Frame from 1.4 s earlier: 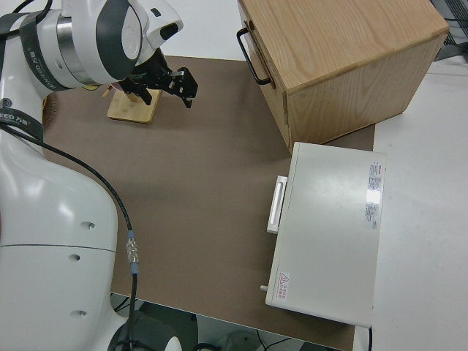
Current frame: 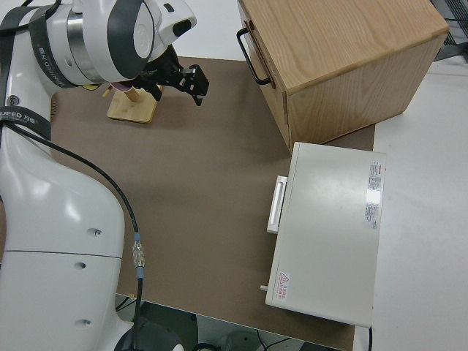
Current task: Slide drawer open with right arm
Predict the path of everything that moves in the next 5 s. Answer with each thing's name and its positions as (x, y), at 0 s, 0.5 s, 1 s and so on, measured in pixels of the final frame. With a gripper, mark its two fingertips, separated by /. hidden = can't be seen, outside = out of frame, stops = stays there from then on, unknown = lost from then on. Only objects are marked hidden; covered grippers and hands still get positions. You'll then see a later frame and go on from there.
wooden drawer with black handle: (304, 44) (304, 44) (304, 44) (304, 44) (304, 44) (304, 44) (304, 44) (304, 44) (300, 46) (293, 49) (285, 52)
robot's right gripper: (199, 103)/(162, 99) (202, 102)/(165, 101) (199, 91)/(170, 103) (201, 64)/(183, 86) (207, 52)/(202, 79) (216, 52)/(220, 79) (234, 42)/(241, 69) (244, 40)/(250, 67) (249, 41)/(252, 56) (251, 48)/(252, 53) (235, 54)/(236, 60)

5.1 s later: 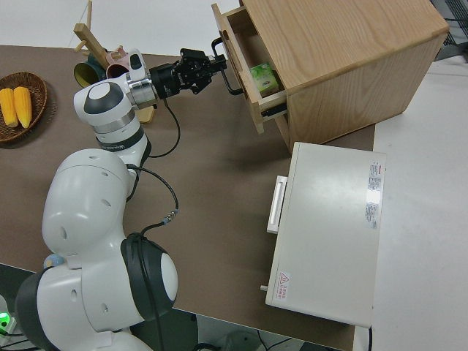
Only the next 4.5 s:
wooden drawer with black handle: (283, 53) (251, 67) (229, 76) (224, 79) (219, 81) stops
small green box: (264, 79) (229, 93) (205, 103) (200, 105) (195, 108) stops
robot's right gripper: (225, 58)/(226, 63) (192, 71)/(194, 76) (156, 88)/(158, 92) (153, 89)/(155, 93) (152, 88)/(155, 95) (141, 81)/(152, 104) (130, 102)/(137, 124) (117, 115)/(108, 132) (132, 112)/(106, 118) (168, 103)/(132, 103)

